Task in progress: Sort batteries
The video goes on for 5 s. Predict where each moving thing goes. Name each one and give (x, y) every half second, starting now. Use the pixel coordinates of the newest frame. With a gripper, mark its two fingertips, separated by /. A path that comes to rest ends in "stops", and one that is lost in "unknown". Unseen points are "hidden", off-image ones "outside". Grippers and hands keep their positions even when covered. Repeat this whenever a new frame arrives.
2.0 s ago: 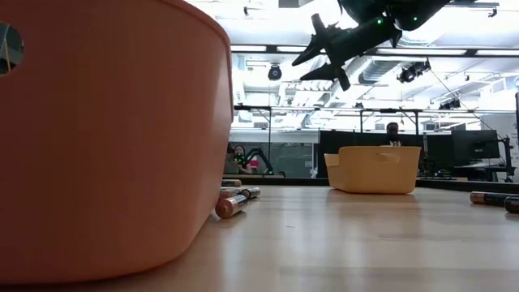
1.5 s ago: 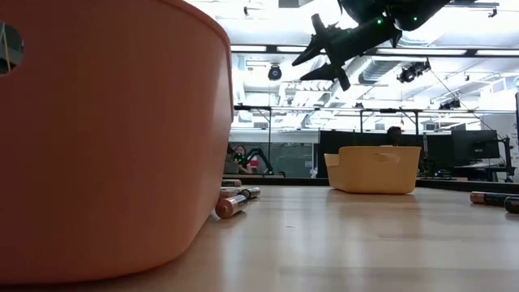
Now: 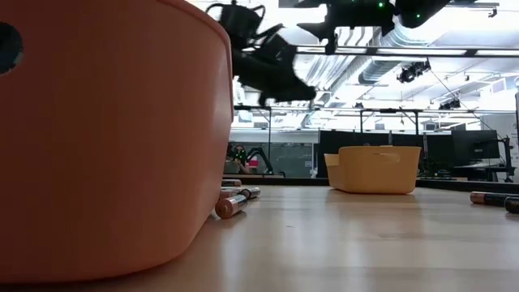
robot's left gripper: (317, 84)/(318, 83) (346, 86)/(353, 80) (263, 80)/(268, 70) (111, 139)/(121, 136) (92, 163)/(97, 166) (99, 168)/(104, 171) (98, 168)/(106, 171) (100, 168)/(109, 171) (98, 179)/(106, 183) (127, 171)/(128, 171) (170, 58)/(171, 55)
robot's right gripper: (295, 7)/(296, 23) outside/(298, 16) outside/(295, 11) (292, 2)/(293, 19) (292, 3)/(293, 20) (292, 7)/(293, 24) stops

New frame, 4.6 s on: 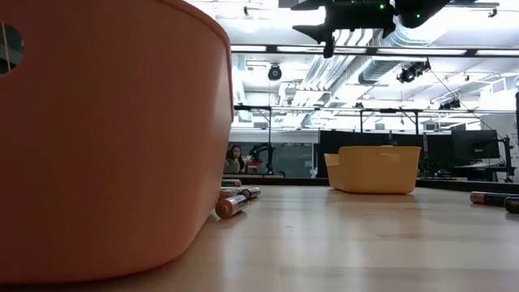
silver battery: (232, 206) (232, 206) (232, 206) (232, 206) (232, 206) (232, 206) (232, 206) (232, 206) (238, 206) (258, 207) (282, 207)
robot's left gripper: (141, 156)/(143, 155) (161, 26)/(161, 22) (157, 16)/(156, 11) (255, 41)/(255, 40) (339, 77)/(341, 75) (302, 82)/(309, 67) (178, 32)/(150, 6) (170, 92)/(122, 54) (165, 201)/(123, 204) (146, 107)/(141, 104) (258, 22)/(259, 20)
robot's right gripper: (291, 10)/(293, 27) (291, 9)/(292, 25) (290, 7)/(290, 24) outside/(293, 3) outside outside outside outside outside outside outside

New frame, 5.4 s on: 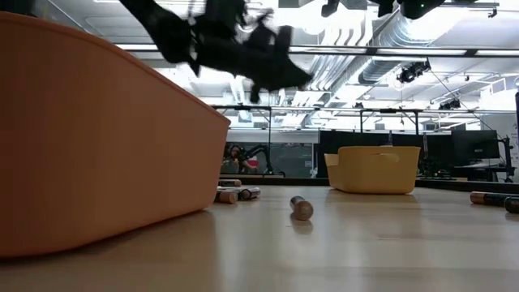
silver battery: (302, 208) (320, 208) (337, 208) (353, 208) (352, 208) (346, 208) (347, 208) stops
black and copper battery: (494, 199) (494, 199) (494, 199) (494, 199) (494, 199) (496, 199) (442, 160) (315, 88) hidden hidden hidden
robot's left gripper: (310, 70)/(312, 68) (346, 94)/(351, 89) (306, 53)/(309, 36) (222, 22)/(223, 4) (215, 20)/(217, 4) (215, 20)/(217, 4) (212, 15)/(215, 2) outside outside stops
robot's right gripper: outside outside outside (359, 76)/(373, 93) (484, 168)/(510, 171) (492, 196)/(517, 197) (499, 208)/(507, 209) (296, 68)/(298, 73) (149, 53)/(151, 61) (211, 61)/(226, 95) (306, 166)/(348, 171)

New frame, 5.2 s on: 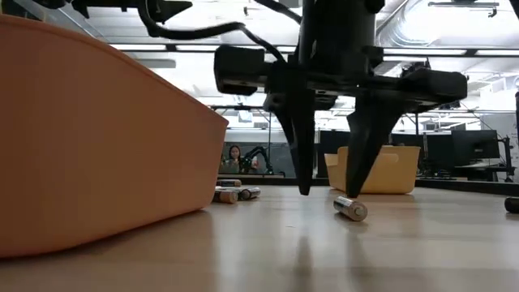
silver battery: (350, 208) (350, 208) (335, 186) (183, 18) hidden hidden hidden hidden hidden hidden hidden
black and copper battery: (516, 205) (516, 205) (516, 205) (516, 205) (516, 205) (516, 205) (516, 205) (514, 208) (480, 172) (407, 121) (285, 61)
robot's right gripper: (307, 193)/(347, 196) (323, 213)/(360, 211) (317, 187)/(324, 187) (159, 27)/(164, 33) (167, 28)/(199, 66) (451, 70)/(468, 72) (510, 170)/outside outside outside (356, 100)/(360, 102) (244, 27)/(248, 32)

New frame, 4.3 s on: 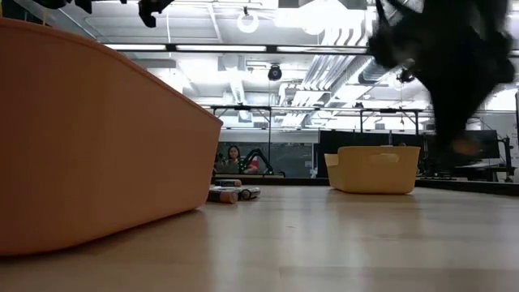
black and copper battery: (456, 144) (334, 85) (212, 26) hidden hidden hidden hidden hidden hidden hidden hidden
black and copper battery: hidden hidden (511, 206) (486, 203) (453, 200) (427, 198) (402, 195) (387, 194) (373, 192) (361, 191) (361, 191)
robot's left gripper: outside outside outside outside outside outside outside outside (189, 1)/outside (202, 23)/(207, 9) (204, 27)/(210, 13)
robot's right gripper: (437, 151)/(440, 152) (273, 47)/(277, 51) (196, 7)/(200, 14) (168, 43)/(183, 67) (291, 56)/(311, 74) (498, 110)/(497, 112) (478, 109)/(475, 112) (495, 132)/(488, 134) (462, 139)/(456, 139) (359, 139)/(361, 144) (372, 178)/(370, 178)

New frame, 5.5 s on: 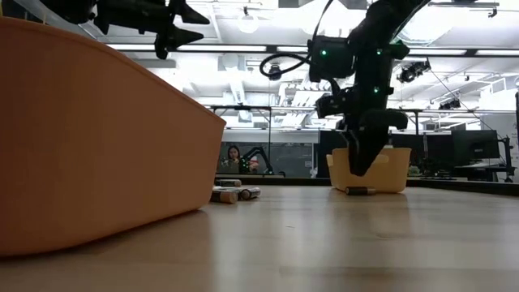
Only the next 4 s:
black and copper battery: (361, 191) (363, 191) (346, 167) (294, 106) (205, 65) hidden hidden hidden hidden
robot's left gripper: (204, 27)/(210, 14) (204, 29)/(210, 16) (204, 29)/(210, 16) (204, 29)/(210, 17) (208, 25)/(212, 12) outside (142, 76)/(148, 72) (85, 149)/(84, 151) (82, 163)/(74, 164)
robot's right gripper: (358, 176)/(354, 175) (359, 200)/(353, 197) (348, 191)/(347, 190) (280, 104)/(279, 105) (182, 43)/(182, 47) (151, 47)/(170, 70) outside/(253, 14) (247, 3)/(263, 20) (251, 8)/(267, 24)

